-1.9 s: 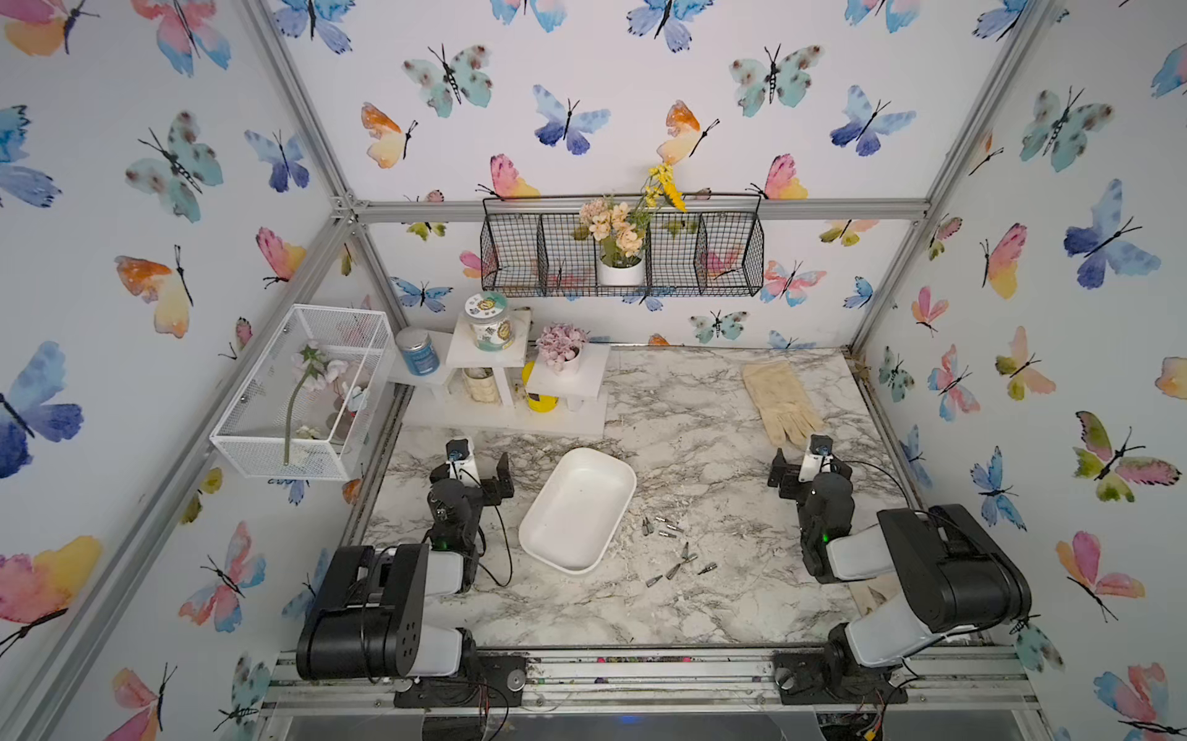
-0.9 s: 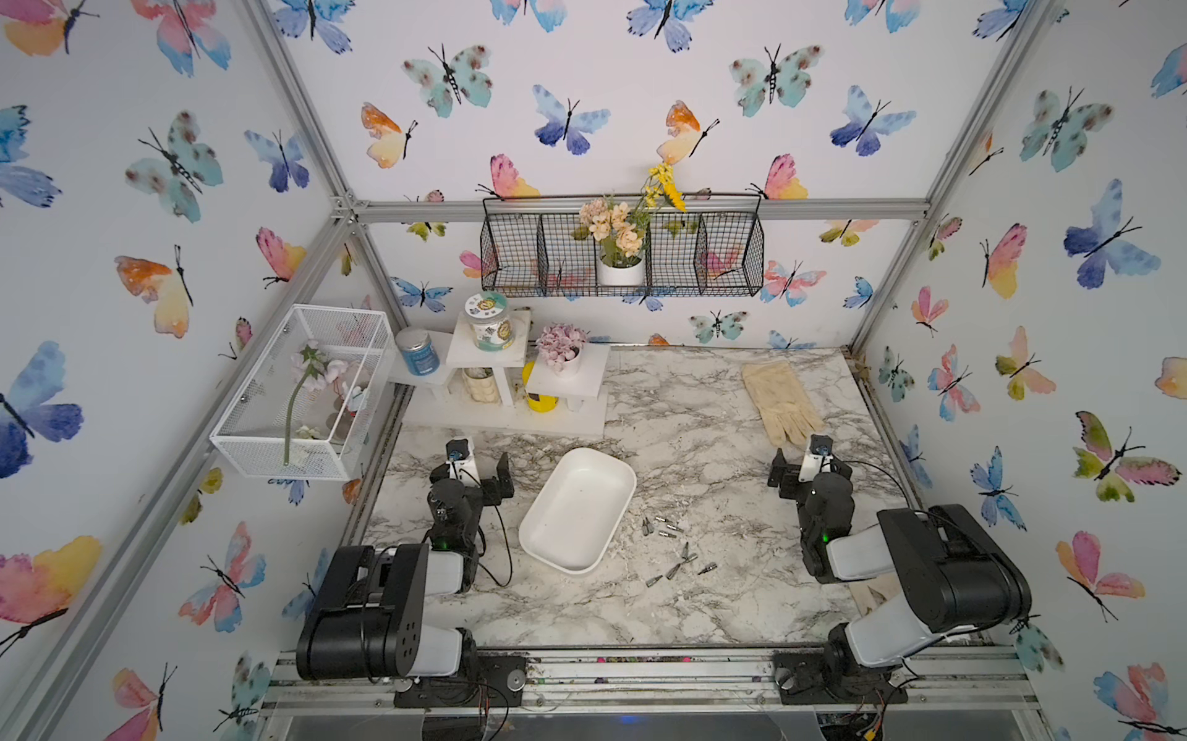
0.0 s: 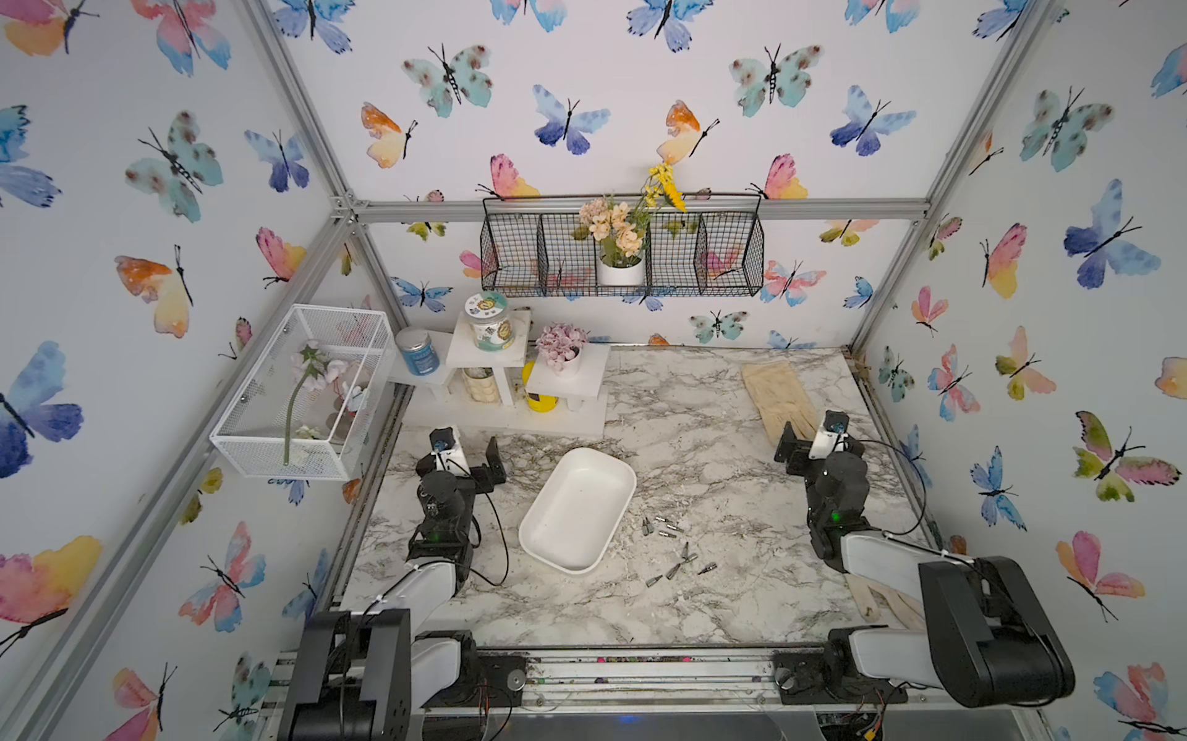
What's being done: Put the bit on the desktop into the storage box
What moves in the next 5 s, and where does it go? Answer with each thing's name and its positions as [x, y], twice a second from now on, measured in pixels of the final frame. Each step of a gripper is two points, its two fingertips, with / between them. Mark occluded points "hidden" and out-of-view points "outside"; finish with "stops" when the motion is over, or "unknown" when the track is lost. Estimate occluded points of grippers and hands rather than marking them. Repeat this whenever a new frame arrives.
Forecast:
left gripper: [438, 437]/[493, 435] [474, 448]/[513, 452] [510, 459]/[532, 469] [544, 478]/[556, 492] [543, 489]/[550, 505] stops
right gripper: [788, 421]/[844, 424] [748, 439]/[787, 438] [707, 458]/[731, 451] [682, 487]/[702, 478] [683, 496]/[701, 486] [683, 507]/[698, 496] [660, 525]/[670, 511] [645, 534]/[653, 521] [654, 539]/[660, 527] stops

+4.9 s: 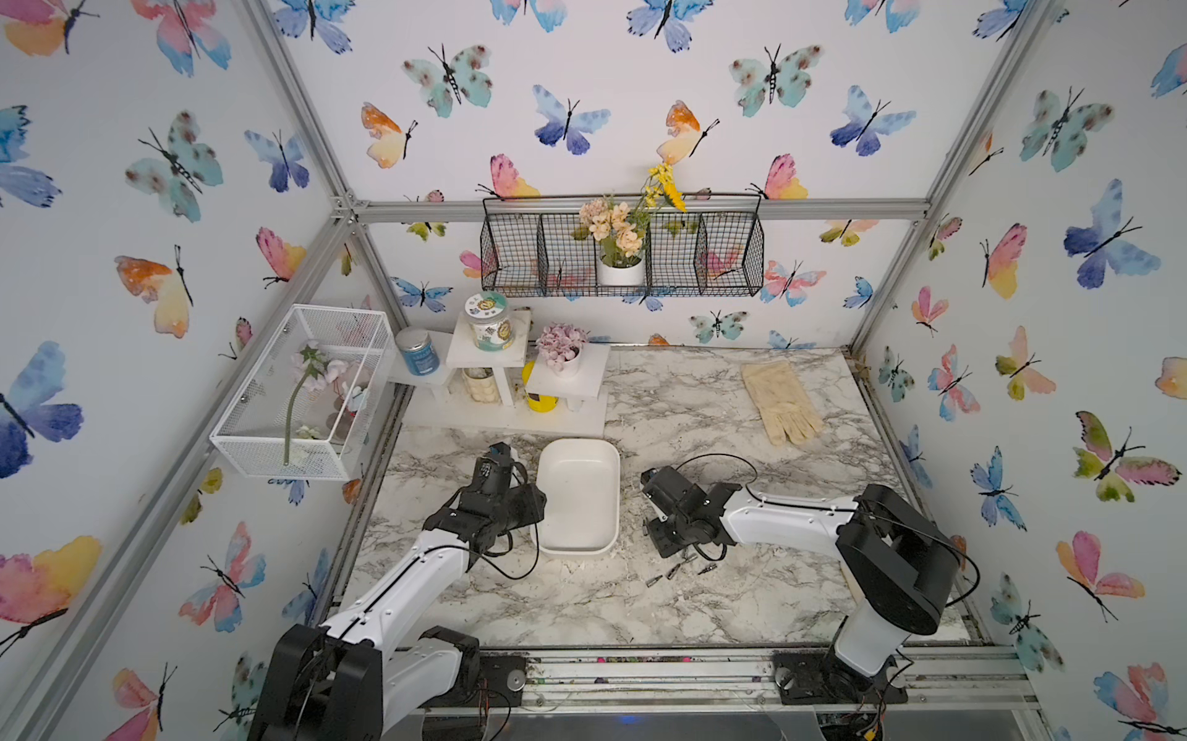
right gripper: [658, 537]/[662, 530] [658, 537]/[662, 531] [660, 533]/[664, 528] [653, 518]/[656, 512] [616, 487]/[619, 481] [586, 493]/[591, 484] [614, 498]/[619, 485] [644, 521]/[650, 508] [644, 528]/[651, 518] stops

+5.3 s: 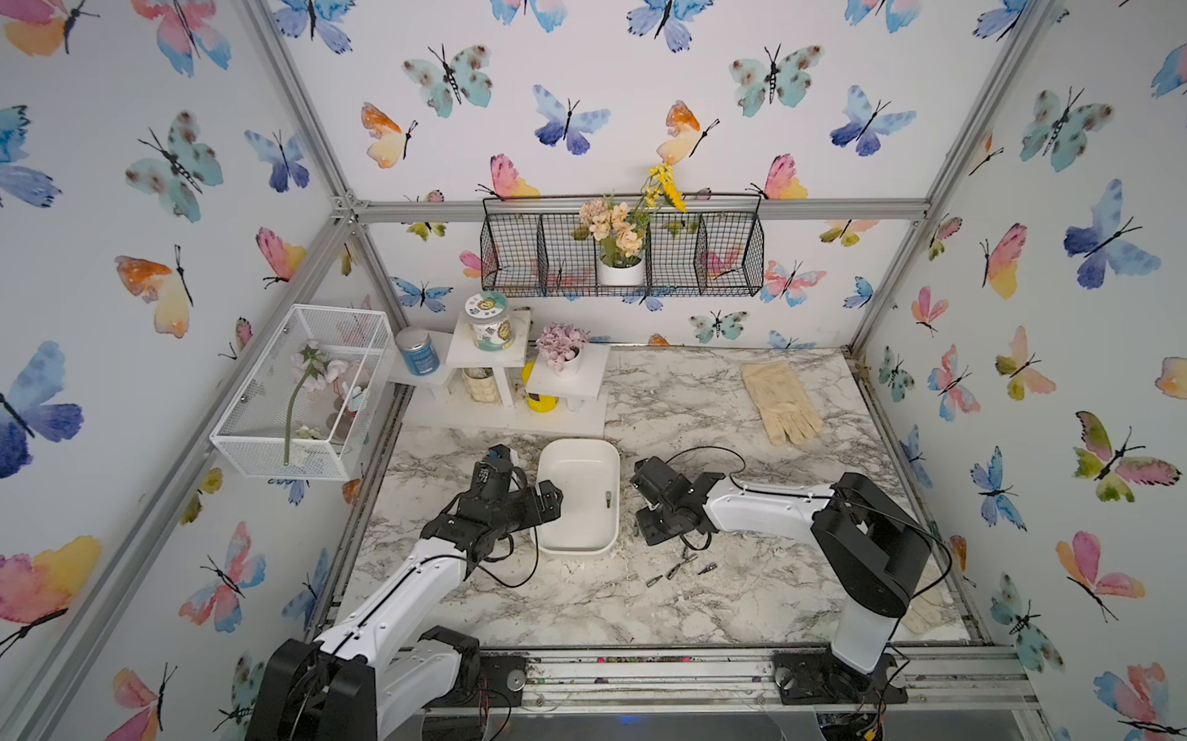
left gripper: [551, 484]/[562, 496] [551, 484]/[562, 496] [551, 484]/[562, 496] [546, 485]/[558, 498] [539, 484]/[551, 498] [532, 482]/[545, 498] [525, 480]/[538, 498] stops
right gripper: [644, 526]/[647, 521] [643, 520]/[646, 515] [639, 499]/[642, 493] [607, 490]/[611, 485] [612, 497]/[616, 490] [628, 507]/[634, 498] [644, 517]/[651, 506] [637, 524]/[644, 514] [631, 532]/[636, 522] stops

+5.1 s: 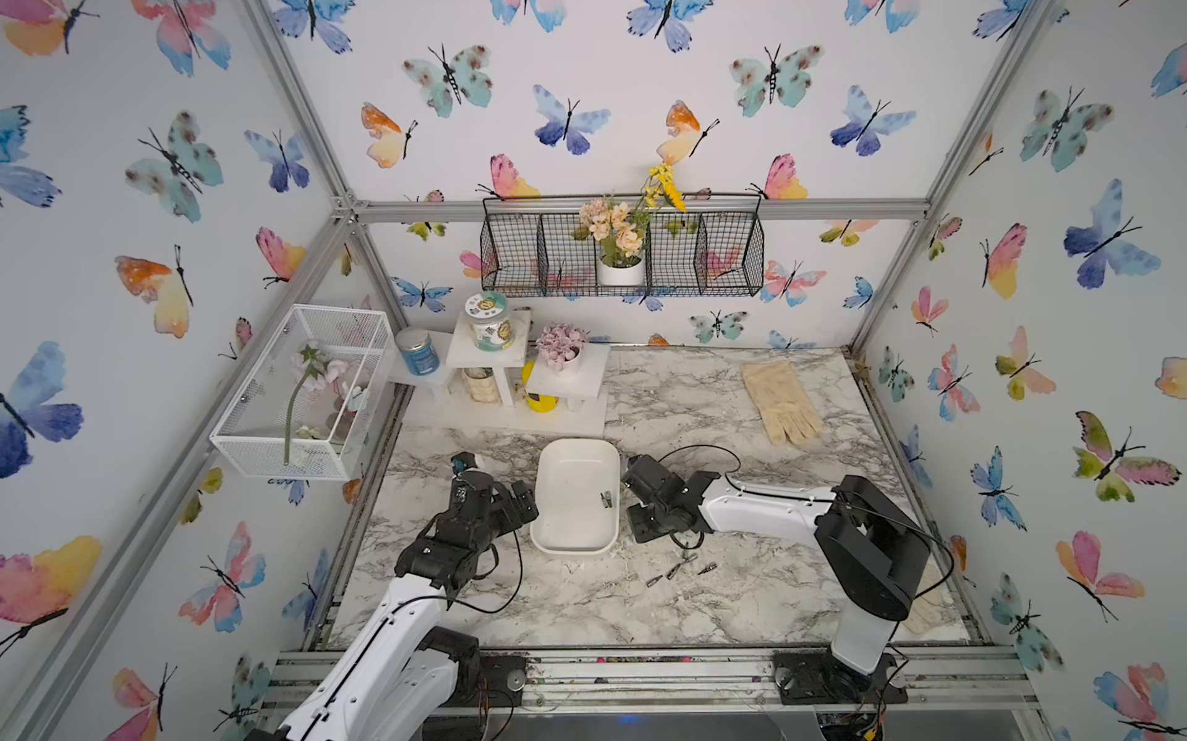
white storage box: [577, 495] [577, 495] [577, 495] [577, 495] [578, 495] [581, 494] [589, 491] [605, 488] [622, 485] [621, 481] [616, 469]
small metal bit: [608, 498] [608, 498] hidden [608, 498] [608, 498] [611, 498] [620, 498] [637, 501] [652, 506] [651, 506] hidden
small metal bit: [605, 500] [605, 500] hidden [605, 500] [605, 500] [607, 500] [616, 500] [633, 503] [649, 507] [647, 506] hidden
left gripper: [523, 484]/[536, 504] [530, 487]/[540, 500] [535, 489]/[545, 500] [540, 488]/[550, 500] [549, 484]/[561, 497] [561, 476]/[573, 489] [574, 467]/[587, 480] [594, 456]/[607, 469] [610, 442]/[623, 454] [592, 447]/[603, 458] [576, 471]/[587, 483]
right gripper: [634, 526]/[638, 521] [623, 502]/[627, 496] [594, 493]/[598, 484] [598, 487]/[604, 474] [628, 494]/[635, 481] [657, 515]/[663, 502] [661, 514]/[667, 501] [662, 487]/[667, 475] [669, 455]/[672, 445] stops

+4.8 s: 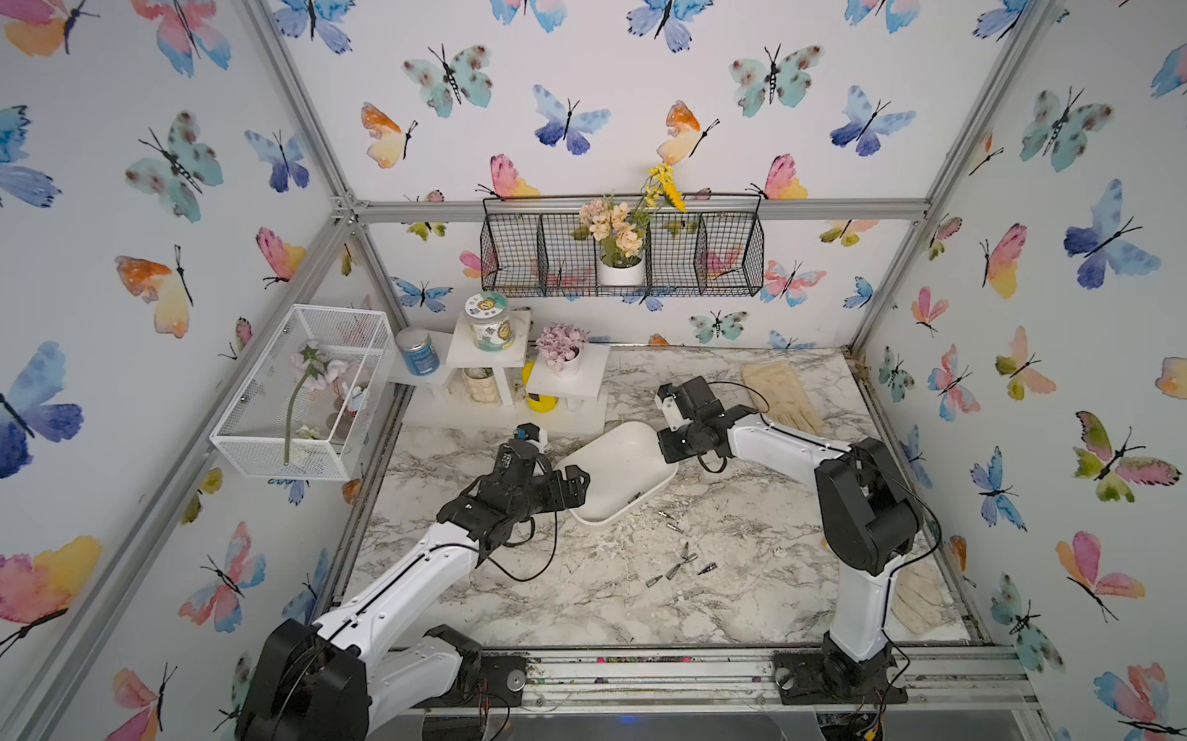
small metal bit: hidden [595, 484] [619, 459] [629, 448] [629, 448] [629, 448] [629, 448] [629, 448] [629, 448] [629, 448] hidden
left gripper: [579, 469]/[590, 480] [572, 476]/[583, 487] [567, 479]/[580, 489] [568, 491]/[581, 500] [584, 513]/[597, 521] stops
right gripper: [664, 450]/[666, 443] [669, 452]/[671, 444] [677, 448]/[683, 437] [688, 476]/[697, 463] [671, 523]/[679, 510] [670, 527]/[677, 516] [670, 527]/[675, 519] [673, 524]/[677, 518] [678, 518]/[682, 512] [648, 474]/[651, 468] [627, 465]/[632, 455]

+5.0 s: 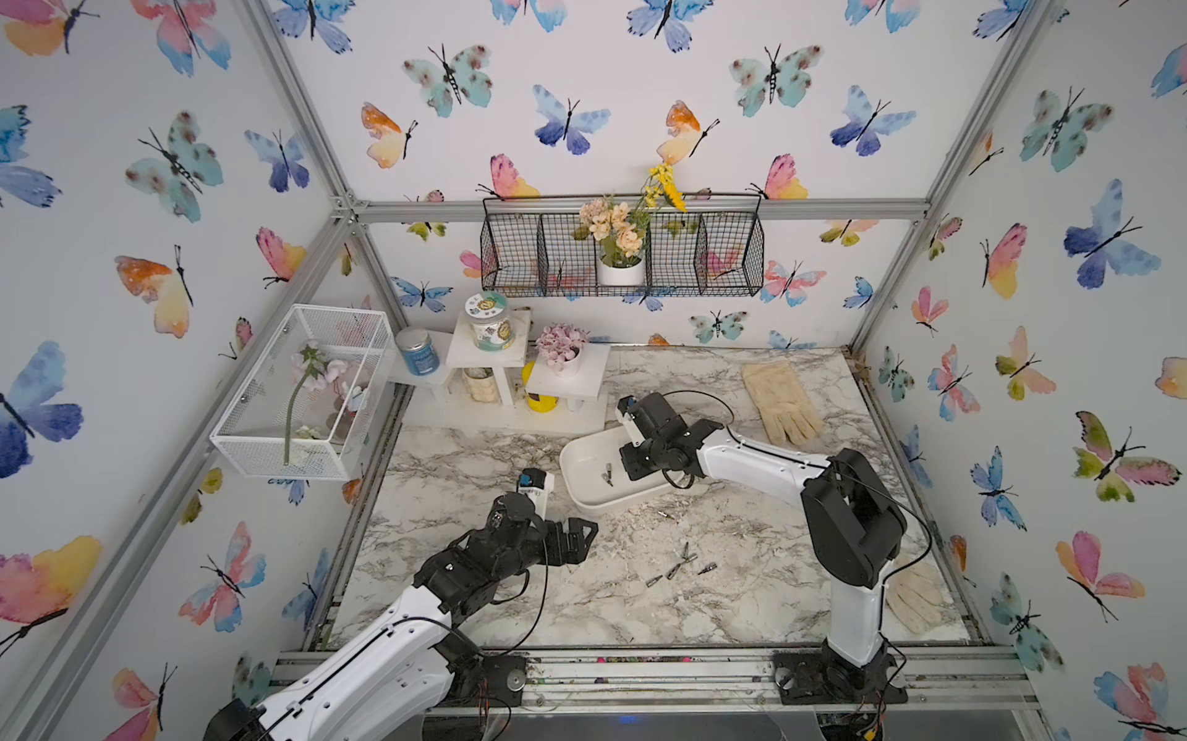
left gripper: [586, 519]/[599, 526] [614, 538]/[621, 549] [647, 557]/[645, 573] [663, 575]/[658, 591] [658, 579]/[654, 593] [655, 578]/[653, 591] [655, 579]/[653, 588] [657, 577]/[655, 585] [646, 533]/[644, 540] [623, 488]/[622, 496] [614, 476]/[614, 487]
right gripper: [627, 465]/[632, 456] [651, 470]/[656, 456] [685, 478]/[688, 460] [709, 482]/[713, 460] [715, 479]/[719, 456] [716, 478]/[720, 456] [717, 479]/[721, 457] [719, 481]/[723, 459] [718, 495]/[722, 473] [711, 510]/[713, 487] [697, 530]/[695, 509]

